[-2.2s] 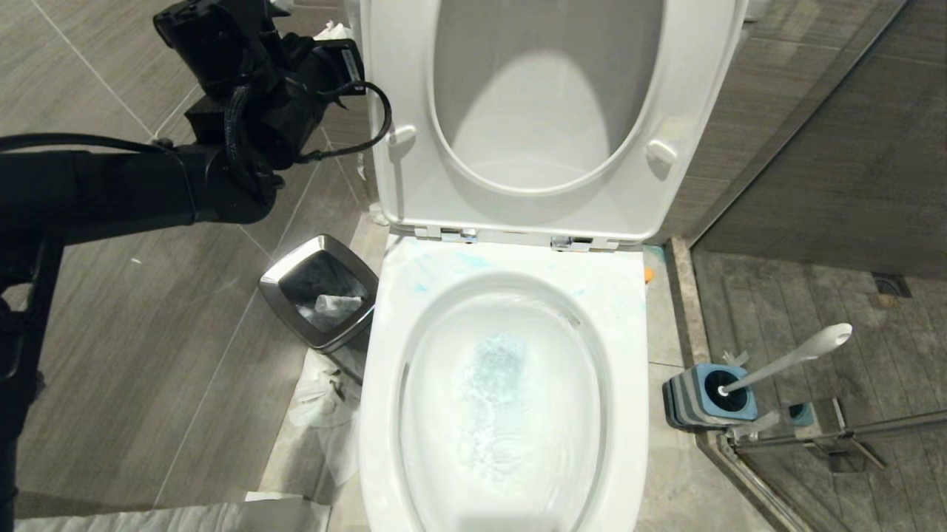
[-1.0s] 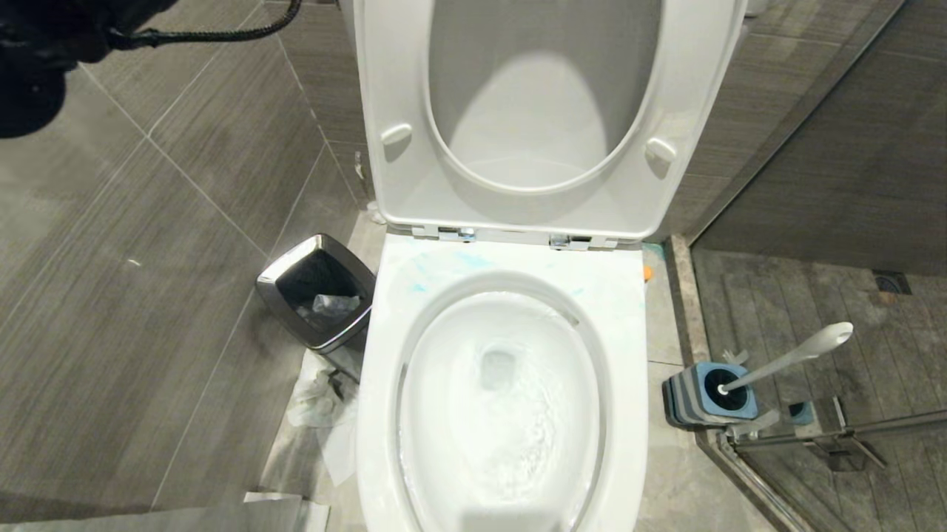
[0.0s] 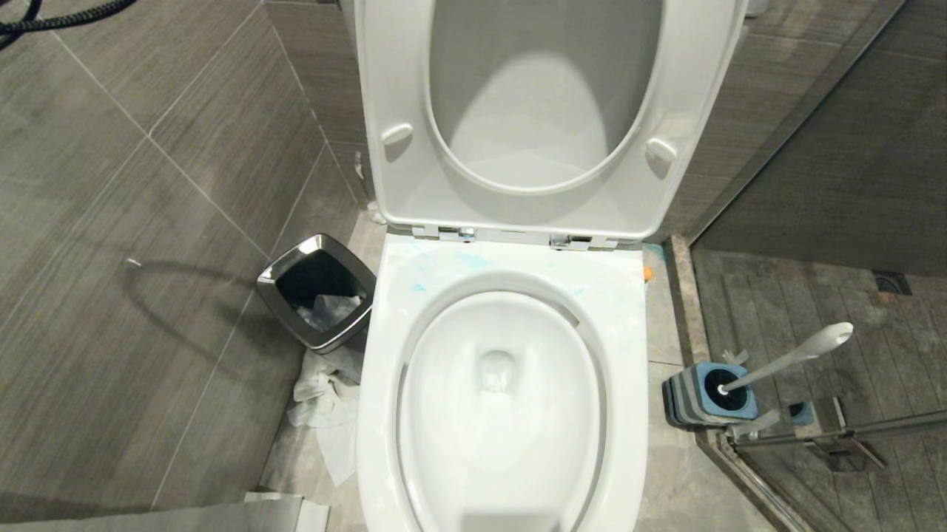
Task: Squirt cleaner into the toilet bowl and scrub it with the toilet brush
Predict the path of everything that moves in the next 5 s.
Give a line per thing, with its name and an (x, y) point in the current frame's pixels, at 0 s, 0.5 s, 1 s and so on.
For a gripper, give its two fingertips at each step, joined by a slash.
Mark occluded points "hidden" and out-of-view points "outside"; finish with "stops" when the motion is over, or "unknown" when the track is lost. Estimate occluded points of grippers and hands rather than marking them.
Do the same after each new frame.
white toilet lid: (546, 81) (546, 81) (546, 81) (546, 81) (546, 81) (547, 81) (548, 81) (553, 80) (564, 78) (575, 79) (589, 84)
white toilet seat ring: (543, 96) (543, 96) (543, 96) (543, 96) (543, 96) (544, 96) (546, 96) (550, 95) (559, 93) (574, 93) (589, 114)
robot's left gripper: outside outside outside outside outside outside outside (404, 15)/(405, 15) (394, 61)/(395, 61) (367, 94)/(368, 94) (281, 61)/(282, 60)

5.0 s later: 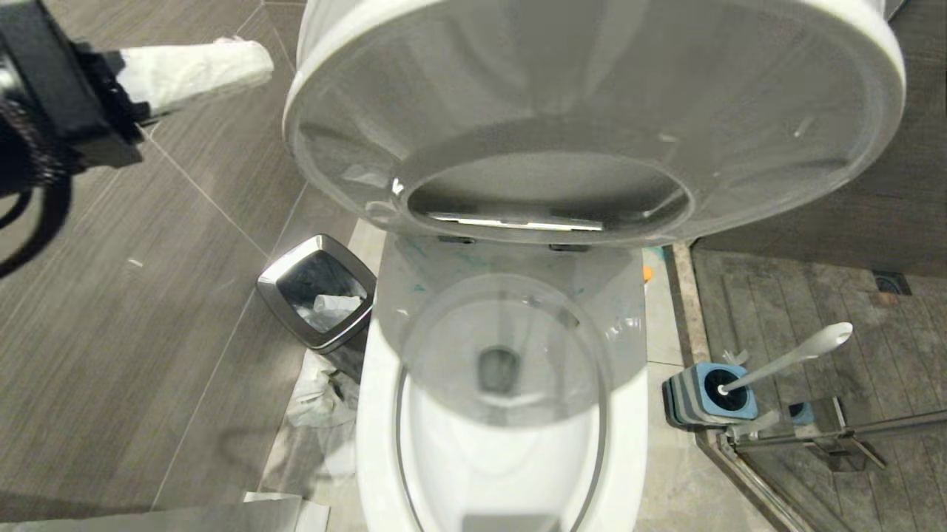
white toilet lid: (589, 84) (591, 92) (575, 125) (556, 161) (537, 198) (533, 215) (534, 227) (532, 258) (528, 339) (523, 383) (515, 401)
white toilet seat ring: (589, 114) (587, 212) (569, 258) (550, 285) (531, 313) (527, 334) (525, 350) (523, 363) (521, 379) (518, 397) (513, 408)
robot's left gripper: (281, 61)/(282, 60) outside (124, 49)/(125, 48) (111, 48)/(111, 46) (122, 57)/(122, 56) outside (348, 91)/(350, 91) (411, 175)/(413, 176) (436, 316)/(437, 317) (434, 354)/(435, 355) (448, 356)/(449, 356)

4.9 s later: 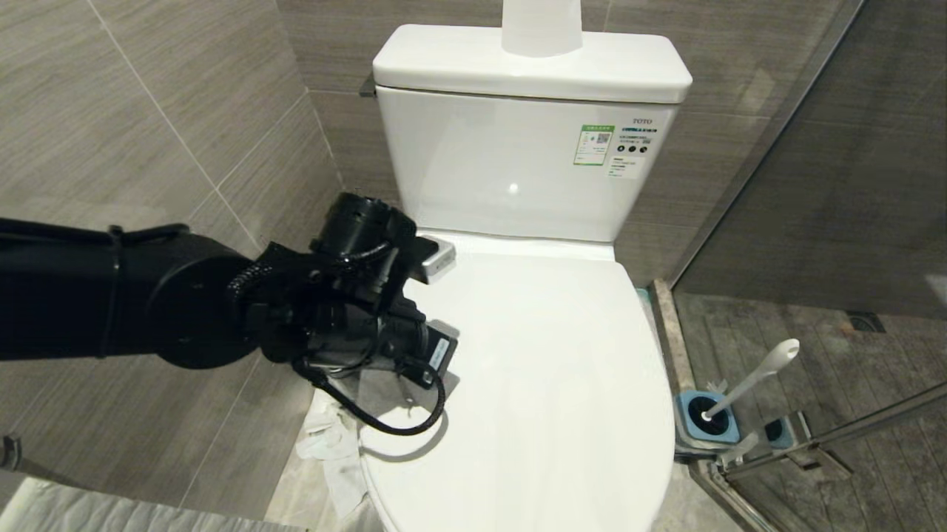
robot's left gripper: (447, 347)/(448, 348) (458, 399)/(460, 400) (477, 414)/(478, 415) (478, 401)/(480, 402) (397, 295)/(399, 295) (258, 250)/(260, 250) (116, 130)/(118, 130) outside outside stops

